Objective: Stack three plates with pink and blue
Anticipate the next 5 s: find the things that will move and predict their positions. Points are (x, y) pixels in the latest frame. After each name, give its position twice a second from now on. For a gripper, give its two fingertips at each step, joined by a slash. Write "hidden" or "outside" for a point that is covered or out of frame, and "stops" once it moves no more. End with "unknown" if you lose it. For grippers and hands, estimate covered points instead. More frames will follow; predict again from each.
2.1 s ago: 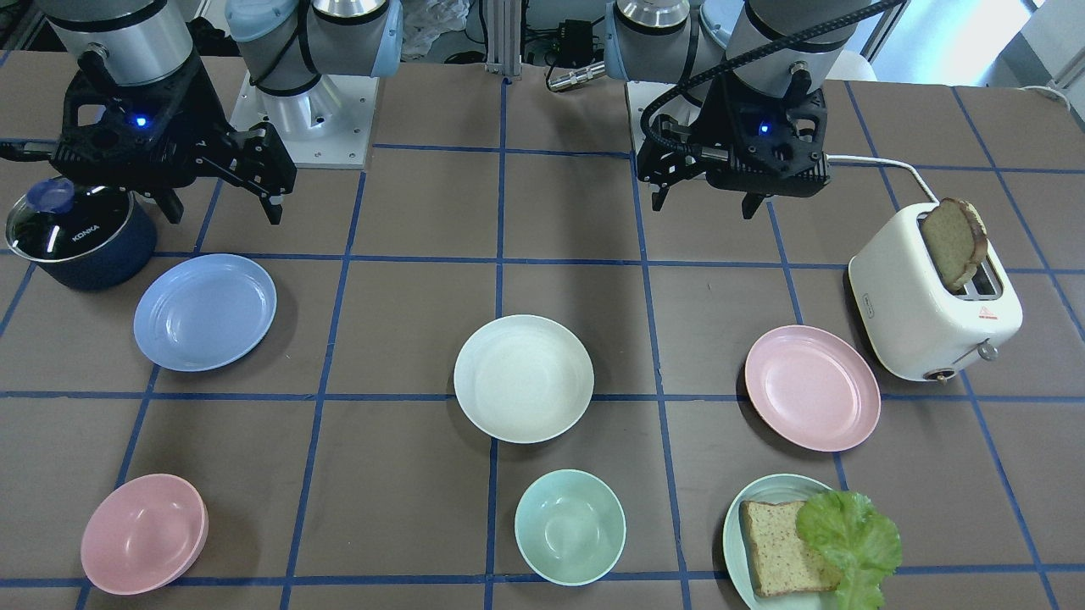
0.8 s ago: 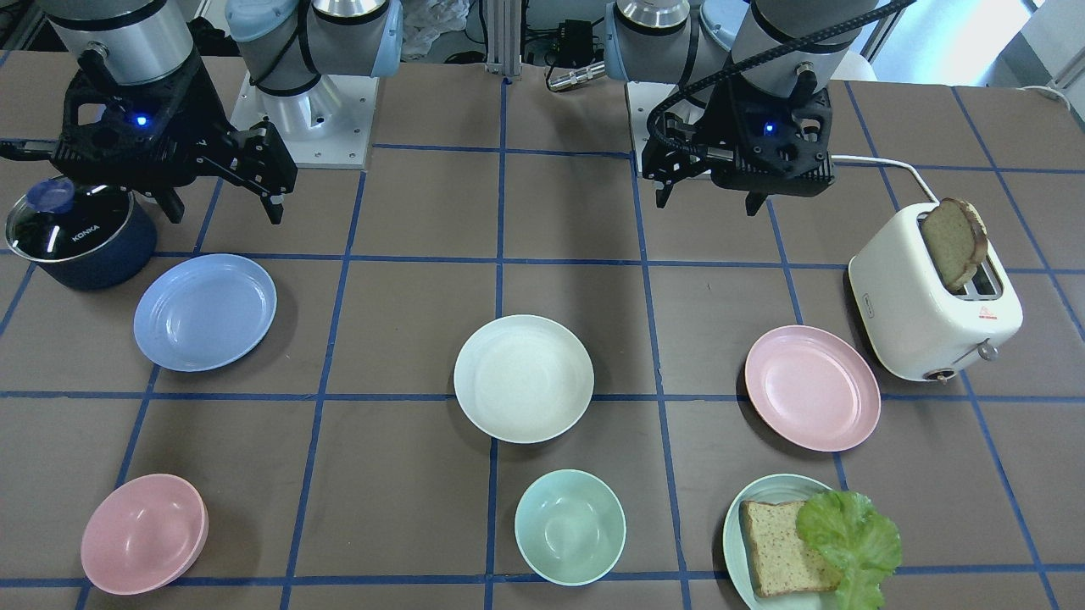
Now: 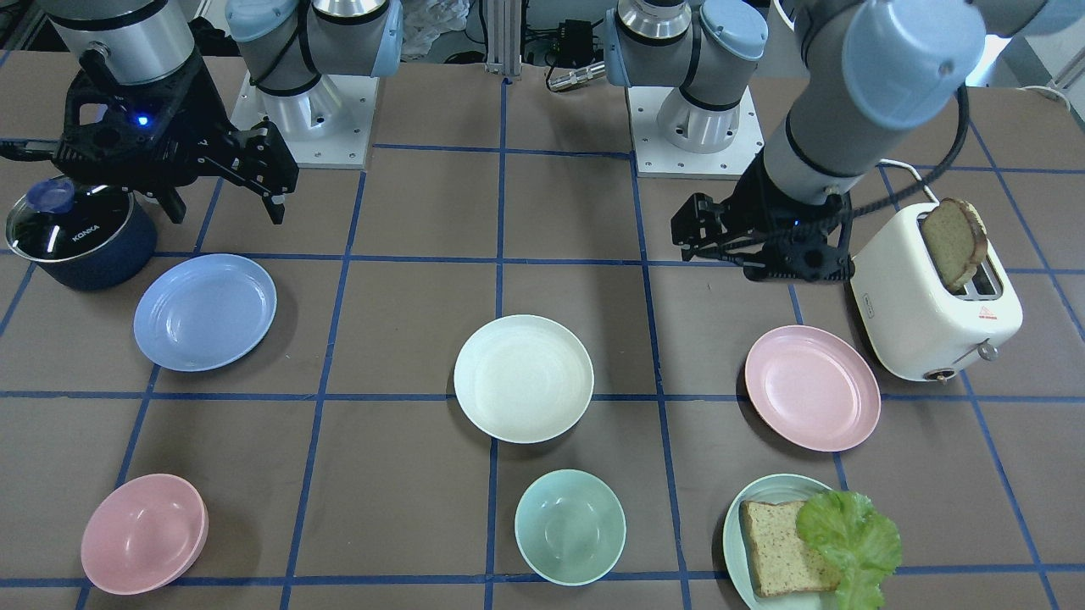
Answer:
pink plate: (812, 388) (812, 388) (812, 388) (807, 389) (796, 392) (785, 395) (715, 397) (622, 384) (545, 373) (535, 374) (525, 376)
robot's left gripper: (762, 257)/(688, 255) (762, 327)/(697, 330) (763, 356)/(704, 355) (770, 369)/(731, 368) (757, 376)/(740, 376) (723, 378)/(719, 378) (647, 379)/(643, 379) (530, 355)/(527, 355) (479, 350)/(476, 349) (470, 351)/(456, 349) (515, 377)/(455, 372)

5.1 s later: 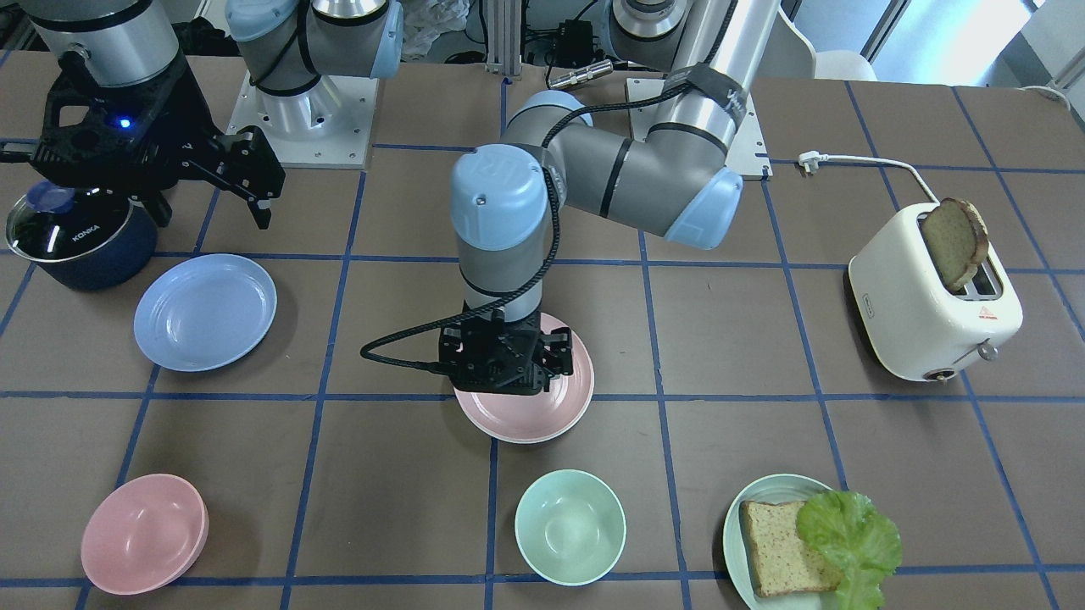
blue plate: (205, 312) (205, 312) (205, 312) (205, 312) (205, 312) (208, 312) (212, 313) (214, 313) (196, 310) (214, 318) (291, 345)
robot's left gripper: (541, 384)/(471, 381) (635, 374)/(556, 373) (703, 264)/(620, 265) (722, 238)/(641, 238) (726, 234)/(646, 233) stops
robot's right gripper: (260, 222)/(169, 220) (176, 241)/(90, 233) (157, 279)/(88, 274) (162, 297)/(100, 295) (167, 302)/(109, 302) (166, 307)/(129, 308) (157, 310)/(153, 310) (151, 311)/(149, 311) (138, 308)/(135, 308) (110, 306)/(108, 306) (192, 331)/(190, 331)

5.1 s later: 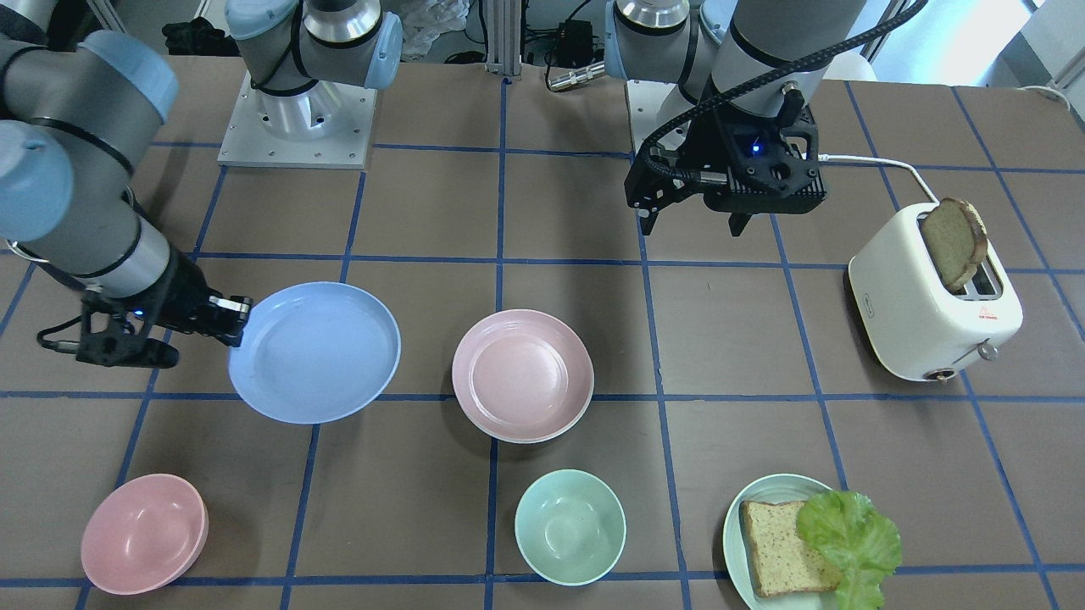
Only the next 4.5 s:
blue plate: (314, 352) (428, 371) (506, 382) (512, 379) (519, 376) stops
robot's right gripper: (236, 338)/(233, 338) (380, 354)/(378, 354) (443, 355)/(441, 354) (446, 350)/(441, 349) (396, 360)/(350, 350) (308, 323)/(232, 309) (329, 219)/(249, 214) (313, 169)/(226, 169) (301, 170)/(212, 171) (297, 170)/(206, 169)

